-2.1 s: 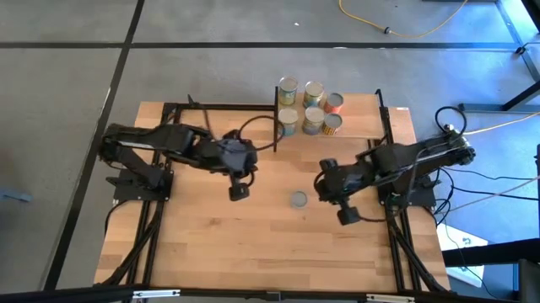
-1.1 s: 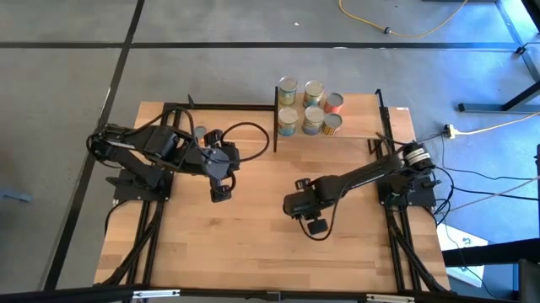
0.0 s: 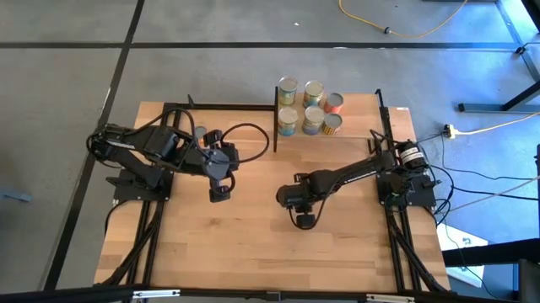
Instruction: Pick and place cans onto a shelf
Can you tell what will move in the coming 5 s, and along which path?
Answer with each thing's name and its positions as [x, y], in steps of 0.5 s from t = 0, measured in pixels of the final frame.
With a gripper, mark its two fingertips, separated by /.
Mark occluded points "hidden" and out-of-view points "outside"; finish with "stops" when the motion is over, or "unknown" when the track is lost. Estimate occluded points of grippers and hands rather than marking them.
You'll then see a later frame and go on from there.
robot's left gripper: [237, 169]/[237, 169] [237, 169]/[237, 169] [237, 169]/[237, 169] [237, 169]/[237, 169] [235, 175]/[235, 175] [235, 175]/[235, 175] [235, 175]/[235, 175] [235, 175]/[235, 175] [236, 174]/[236, 174] [238, 155]/[238, 155] [238, 141]/[238, 141]
robot's right gripper: [298, 207]/[297, 202] [297, 210]/[297, 205] [295, 205]/[295, 201] [294, 199]/[294, 195] [294, 194]/[294, 194] [289, 199]/[289, 198] [297, 182]/[297, 182] [303, 163]/[303, 163] [333, 130]/[333, 130] [362, 112]/[362, 112] [356, 106]/[356, 106]

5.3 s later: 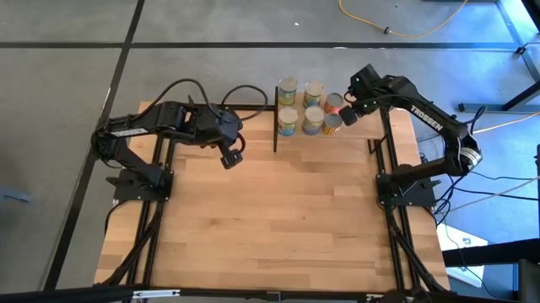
robot's left gripper: [238, 137]/[238, 137] [237, 134]/[237, 134] [237, 134]/[237, 134] [237, 134]/[237, 134] [236, 130]/[236, 130] [236, 130]/[236, 130] [236, 130]/[236, 130] [231, 125]/[232, 126] [210, 132]/[213, 133] [207, 139]/[210, 140] [204, 138]/[207, 139]
robot's right gripper: [355, 110]/[355, 110] [356, 110]/[358, 109] [355, 106]/[357, 105] [366, 118]/[366, 117] [369, 115]/[369, 115] [368, 115]/[368, 115] [364, 115]/[364, 115] [362, 115]/[362, 115] [351, 95]/[351, 95] [349, 83]/[349, 83] [348, 83]/[348, 83]

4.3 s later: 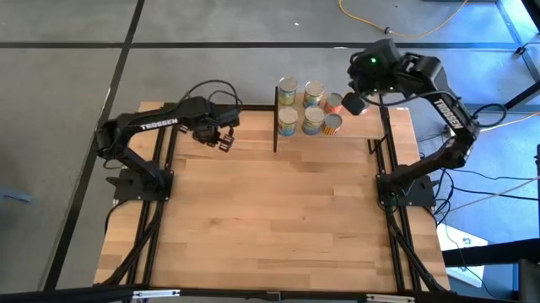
robot's left gripper: [205, 139]/[208, 141] [206, 139]/[209, 140] [207, 133]/[210, 133] [205, 135]/[208, 136] [206, 133]/[209, 134] [204, 133]/[207, 133] [206, 137]/[206, 137] [218, 142]/[219, 143] [242, 157]/[242, 158] [258, 185]/[258, 186] [261, 208]/[261, 208]

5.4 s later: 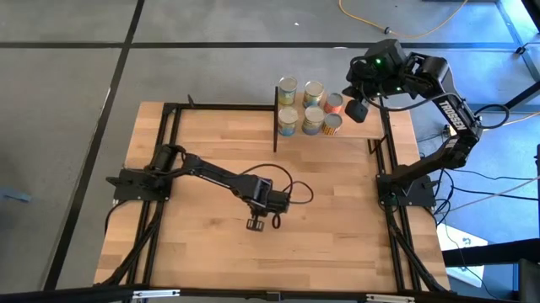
robot's left gripper: [264, 209]/[263, 211] [266, 208]/[265, 211] [265, 189]/[265, 190] [254, 158]/[254, 158] [226, 137]/[226, 137] [224, 143]/[224, 143] stops
robot's right gripper: [343, 93]/[343, 93] [342, 94]/[342, 94] [335, 118]/[335, 118] [329, 160]/[329, 160] [301, 185]/[301, 185] [284, 194]/[282, 190] [278, 211]/[273, 206] [275, 212]/[270, 208] [274, 211]/[269, 208] [270, 210]/[268, 208] [270, 206]/[269, 206]

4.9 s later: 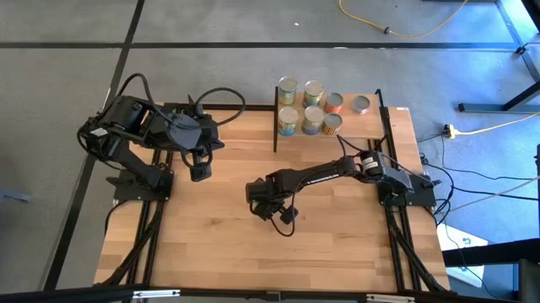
robot's right gripper: [269, 207]/[269, 207] [269, 201]/[269, 201] [284, 187]/[284, 187] [301, 173]/[301, 173] [330, 154]/[330, 154] [359, 138]/[359, 138] [360, 131]/[361, 131] [357, 126]/[357, 126] [355, 130]/[355, 130] [352, 127]/[353, 126] [353, 125]/[354, 124]

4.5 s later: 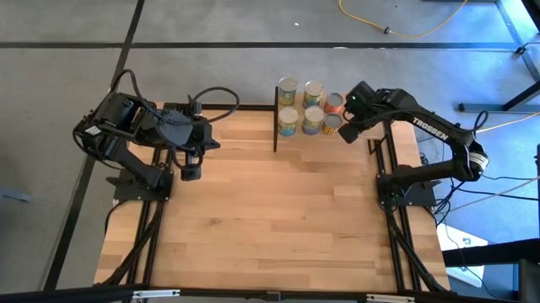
robot's left gripper: [220, 146]/[220, 147] [220, 146]/[220, 147] [220, 146]/[220, 147] [220, 147]/[220, 147] [220, 147]/[220, 147] [220, 146]/[220, 147] [220, 146]/[220, 147] [220, 146]/[220, 147] [220, 146]/[220, 147] [215, 138]/[215, 138] [169, 124]/[169, 124]
robot's right gripper: [352, 127]/[353, 126] [353, 125]/[354, 124] [356, 123]/[357, 122] [352, 126]/[353, 125] [352, 128]/[354, 127] [355, 129]/[356, 128] [354, 129]/[355, 129] [355, 133]/[358, 130] [354, 126]/[357, 124] [356, 107]/[356, 107] [379, 107]/[379, 107]

